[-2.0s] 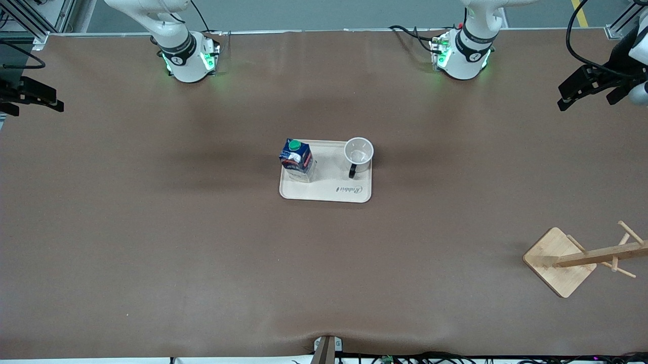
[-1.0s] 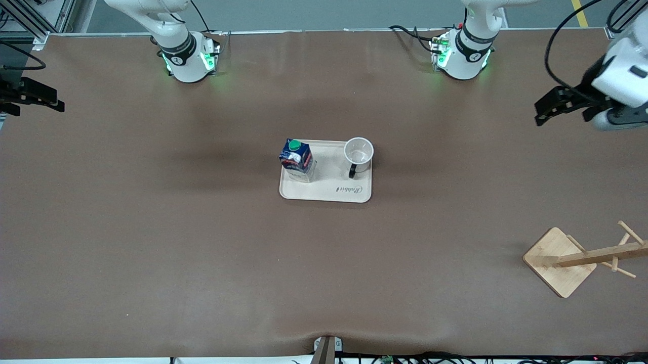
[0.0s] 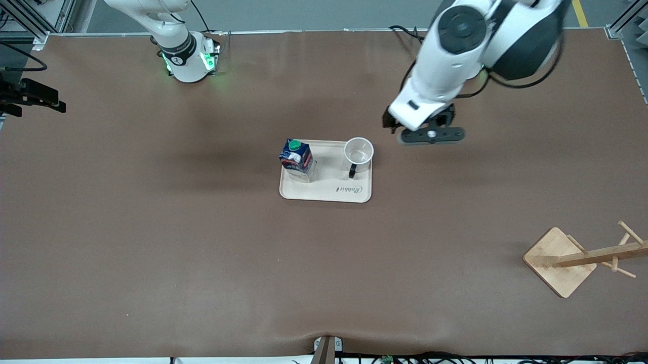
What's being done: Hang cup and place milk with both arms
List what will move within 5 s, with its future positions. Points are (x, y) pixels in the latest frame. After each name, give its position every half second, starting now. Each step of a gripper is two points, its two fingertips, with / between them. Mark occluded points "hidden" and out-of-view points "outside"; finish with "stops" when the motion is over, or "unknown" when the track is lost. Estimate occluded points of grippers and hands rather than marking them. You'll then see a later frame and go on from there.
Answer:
white smiley mug: (358, 156) (358, 156) (358, 156) (358, 156) (357, 158) (364, 167) (392, 178) (429, 187) (466, 197) (511, 202) (565, 196)
robot's left gripper: (393, 131)/(428, 129) (364, 145)/(394, 144) (362, 146)/(389, 148) (360, 152)/(379, 155) (362, 157)/(365, 157) (373, 169)/(374, 169) (411, 179)/(413, 179) (451, 189)/(453, 189) (487, 198)/(489, 199) (529, 204)/(531, 205) (587, 200)/(590, 201)
robot's right gripper: (23, 112)/(64, 108) (22, 112)/(64, 108) (23, 112)/(64, 108) (23, 112)/(64, 108) (23, 112)/(64, 108) (25, 113)/(65, 109) (31, 115)/(71, 111) (30, 119)/(70, 114) (67, 148)/(101, 144) (106, 153)/(137, 151) (185, 152)/(215, 157)

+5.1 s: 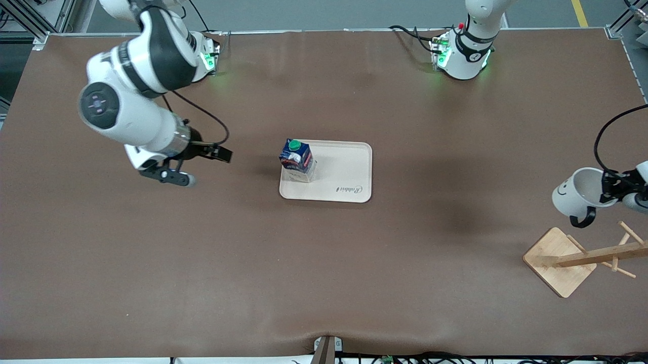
white smiley mug: (579, 194) (583, 193) (588, 193) (603, 202) (612, 206) (620, 210) (611, 234) (605, 240) (605, 236) stops
blue milk carton: (298, 161) (298, 161) (298, 161) (299, 160) (255, 157) (209, 154) (163, 159) (140, 164) stops
robot's left gripper: (601, 199)/(603, 200) (607, 200)/(610, 201) (612, 201)/(614, 202) (628, 209)/(630, 211) (636, 216)/(639, 217) outside (629, 218)/(647, 227) (612, 198)/outside (602, 185)/(644, 191) (595, 184)/(636, 189) (594, 183)/(635, 187)
robot's right gripper: (198, 152)/(228, 159) (257, 147)/(285, 157) (274, 156)/(301, 164) (281, 159)/(298, 165) (258, 150)/(276, 158) (194, 156)/(211, 162) (135, 163)/(152, 168) (114, 169)/(129, 171) (110, 171)/(125, 172) (108, 170)/(130, 172) (103, 161)/(131, 163)

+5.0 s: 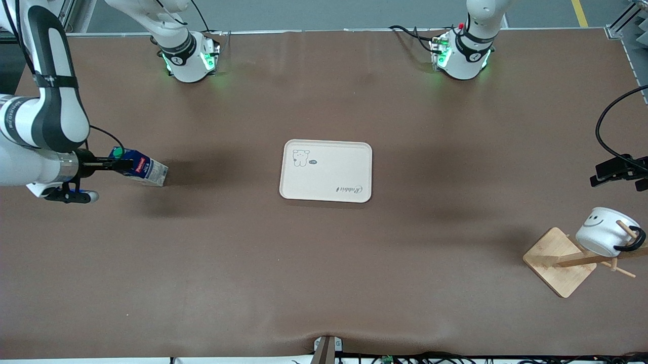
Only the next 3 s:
robot's left gripper: (594, 183)/(635, 187) (582, 180)/(625, 185) (571, 170)/(620, 174) (568, 140)/(615, 143) (546, 121)/(591, 123) (537, 119)/(581, 120) (541, 117)/(585, 118)
robot's right gripper: (101, 161)/(129, 163) (64, 153)/(100, 153) (54, 143)/(96, 138) (35, 121)/(79, 117) (49, 112)/(88, 108) stops

